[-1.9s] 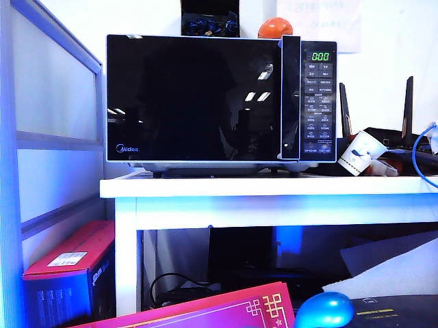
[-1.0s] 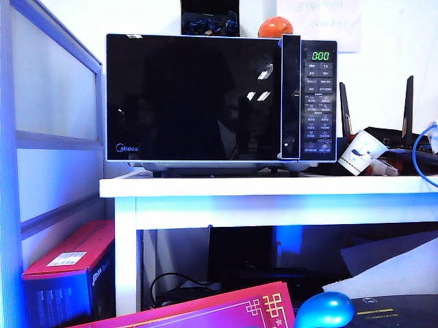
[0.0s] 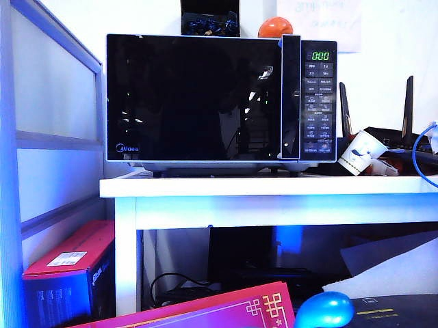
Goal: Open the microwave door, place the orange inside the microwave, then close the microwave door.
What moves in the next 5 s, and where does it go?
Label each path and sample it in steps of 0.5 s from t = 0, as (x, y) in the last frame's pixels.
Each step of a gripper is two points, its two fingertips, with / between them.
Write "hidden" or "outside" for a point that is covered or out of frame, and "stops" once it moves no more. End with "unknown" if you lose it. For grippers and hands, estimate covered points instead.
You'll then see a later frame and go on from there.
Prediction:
right gripper: outside (316, 0)/(340, 8) (289, 40)/(317, 50) (262, 48)/(309, 55) (268, 79)/(319, 82) (267, 76)/(316, 79) (273, 75)/(309, 77) (275, 71)/(306, 73) (275, 71)/(305, 73) (279, 72)/(302, 73) (280, 68)/(303, 70)

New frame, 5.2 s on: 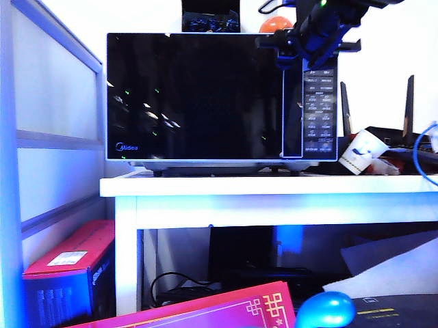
right gripper: (281, 67)/(304, 68) (264, 48)/(309, 52) (265, 32)/(306, 35) (268, 7)/(304, 11) (283, 3)/(318, 5) (306, 10)/(342, 7) (331, 21)/(366, 17) (313, 56)/(344, 53) (307, 58)/(330, 57) (310, 52)/(333, 53) (310, 39)/(335, 44)

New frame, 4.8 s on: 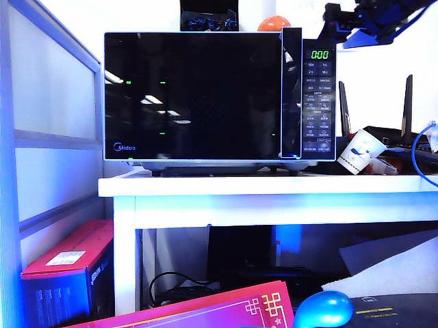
black microwave door: (204, 96) (204, 96) (204, 96) (204, 95) (202, 94) (201, 93) (194, 92) (191, 91) (192, 91) (195, 93) (197, 94)
right gripper: (317, 42)/(343, 46) (298, 32)/(321, 38) (288, 28)/(308, 40) (284, 21)/(301, 37) (285, 14)/(299, 33) (284, 9)/(299, 32) (275, 3)/(291, 29) (273, 1)/(287, 27) (274, 0)/(288, 28) (281, 5)/(297, 31) (294, 23)/(316, 41)

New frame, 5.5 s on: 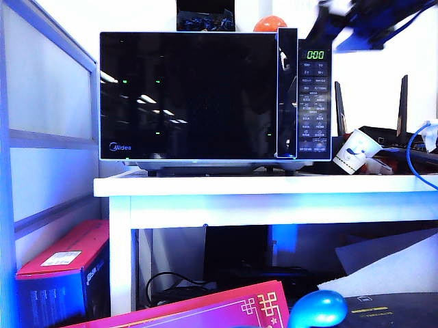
black microwave door: (199, 96) (199, 95) (199, 92) (197, 89) (194, 86) (198, 86) (200, 87) (201, 88) (202, 91) (201, 91) (198, 89)
left gripper: outside outside outside outside outside outside (174, 2)/(179, 1) (178, 18)/(181, 15) (180, 22)/(183, 20) (179, 22)/(182, 19) outside
right gripper: (306, 41)/(335, 50) (301, 47)/(324, 53) (294, 30)/(321, 37) (286, 15)/(304, 33) (277, 1)/(289, 20) (280, 0)/(294, 1) (283, 0)/(297, 0) (283, 0)/(296, 1) (281, 3)/(297, 26) (281, 1)/(296, 27) (278, 0)/(293, 23)

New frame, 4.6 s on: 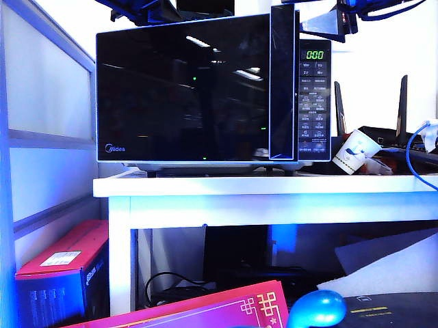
black microwave door: (201, 91) (198, 89) (198, 86) (197, 85) (192, 85) (194, 85) (193, 85) (192, 85) (184, 84) (168, 83) (146, 83)
left gripper: (179, 22)/(182, 19) outside outside outside (174, 3)/(179, 1) (177, 17)/(180, 14) stops
right gripper: (281, 1)/(296, 27) (277, 0)/(292, 23) (270, 0)/(282, 18) (266, 0)/(280, 4) (262, 0)/(275, 1) (265, 0)/(279, 0) (265, 8)/(283, 16) (258, 19)/(279, 38) (240, 12)/(258, 34) (210, 4)/(227, 25) (177, 0)/(192, 13)

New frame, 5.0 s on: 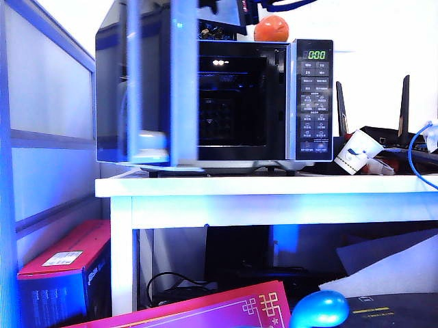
black microwave door: (149, 83) (118, 82) (74, 82) (71, 82) (70, 82) stops
left gripper: (177, 18)/(180, 15) outside (183, 12)/(187, 8) (180, 18)/(183, 14) (177, 23)/(180, 18) stops
right gripper: (179, 0)/(194, 14) (154, 0)/(167, 6) outside outside (202, 0)/(222, 13) (249, 1)/(281, 2) (256, 5)/(289, 4) (256, 20)/(292, 16) (259, 22)/(295, 18) (258, 22)/(292, 18) (260, 34)/(294, 31)

